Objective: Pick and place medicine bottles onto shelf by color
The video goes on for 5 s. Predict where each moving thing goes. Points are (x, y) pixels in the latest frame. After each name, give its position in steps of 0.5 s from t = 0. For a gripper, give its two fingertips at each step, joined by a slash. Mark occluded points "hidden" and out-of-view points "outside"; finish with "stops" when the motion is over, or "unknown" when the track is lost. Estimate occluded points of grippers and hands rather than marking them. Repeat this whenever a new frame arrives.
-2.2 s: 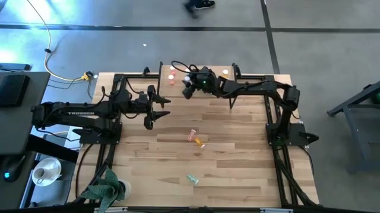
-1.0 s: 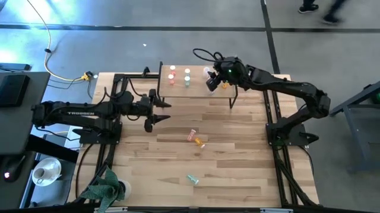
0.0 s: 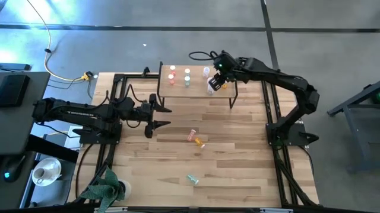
robot's right gripper: (216, 77)/(221, 73) (211, 82)/(216, 78) (209, 83)/(214, 80) (208, 83)/(213, 80) (209, 82)/(213, 79) (207, 81)/(212, 78) (205, 79)/(210, 76) (211, 94)/(214, 89) (211, 101)/(214, 96) (210, 96)/(213, 91) (210, 94)/(213, 89)

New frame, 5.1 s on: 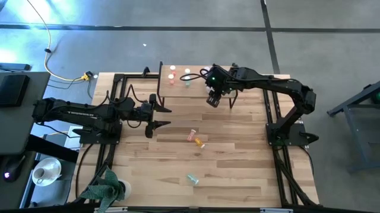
robot's right gripper: (210, 94)/(213, 89) (211, 99)/(214, 94) (211, 118)/(212, 112) (203, 133)/(203, 126) (198, 140)/(197, 133) (192, 142)/(190, 136) (191, 144)/(187, 139) (191, 141)/(187, 136) (191, 140)/(187, 136) (190, 139)/(188, 136) (186, 135)/(184, 132)

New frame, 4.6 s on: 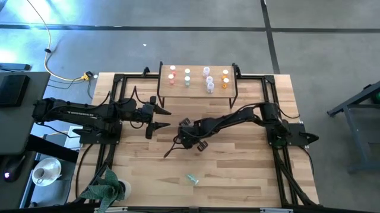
pink medicine bottle: hidden hidden hidden hidden hidden hidden (184, 126) (184, 132) (185, 136) stops
robot's left gripper: (171, 115)/(171, 124) (171, 115)/(170, 125) (171, 116)/(170, 125) (171, 116)/(170, 126) (171, 118)/(169, 128) (168, 125)/(167, 135) (171, 130)/(170, 139) (178, 135)/(178, 140) (183, 134)/(184, 138) stops
robot's right gripper: (189, 137)/(187, 135) (186, 135)/(184, 132) (188, 132)/(187, 129) (197, 135)/(195, 132) (189, 142)/(189, 139) (178, 127)/(179, 125) (177, 122)/(178, 121) (177, 128)/(179, 128) (178, 132)/(180, 131) (179, 135)/(180, 135) (176, 136)/(178, 136)

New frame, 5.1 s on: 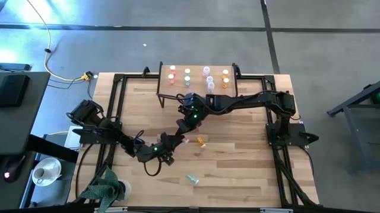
pink medicine bottle: (183, 139) (183, 139) (183, 138) (180, 134) (176, 123) (171, 113) (169, 109) stops
robot's left gripper: (185, 134)/(185, 137) (185, 136)/(185, 138) (185, 137)/(185, 138) (183, 132)/(183, 134) (181, 116)/(182, 119) (174, 107)/(175, 110) (169, 108)/(169, 111) (169, 109)/(169, 112) (169, 108)/(169, 111) (169, 108)/(169, 111) (168, 105)/(169, 111)
robot's right gripper: (176, 137)/(178, 136) (177, 138)/(178, 137) (176, 138)/(178, 136) (173, 124)/(174, 121) (181, 109)/(181, 103) (180, 111)/(179, 104) (169, 113)/(168, 104) stops

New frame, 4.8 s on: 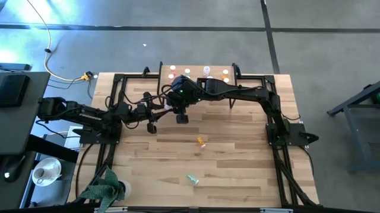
pink medicine bottle: (168, 109) (170, 103) (172, 88) (176, 78) (176, 74) (175, 79) (173, 86) stops
robot's left gripper: (169, 107)/(169, 111) (166, 100)/(169, 109) (164, 98)/(167, 107) (159, 96)/(163, 105) stops
robot's right gripper: (168, 111)/(167, 107) (168, 107)/(168, 103) (171, 95)/(171, 91) (176, 78)/(178, 74) (173, 72)/(175, 69) (174, 81)/(175, 78) (172, 88)/(173, 85) stops

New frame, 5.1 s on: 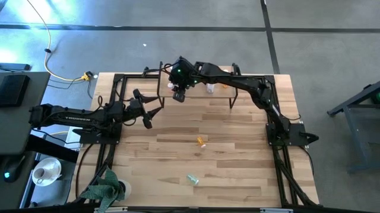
robot's left gripper: (159, 98)/(162, 107) (159, 98)/(163, 107) (159, 99)/(163, 108) (160, 101)/(163, 110) (163, 104)/(165, 114) (176, 110)/(177, 120) (190, 122)/(189, 132) (199, 133)/(195, 142) (204, 140)/(200, 148) (204, 139)/(199, 147) (202, 136)/(198, 144)
robot's right gripper: (172, 90)/(174, 85) (181, 96)/(182, 90) (194, 117)/(194, 112) (202, 129)/(202, 123) (209, 131)/(209, 126) (214, 124)/(216, 118) (218, 120)/(221, 115) (217, 125)/(220, 119) stops

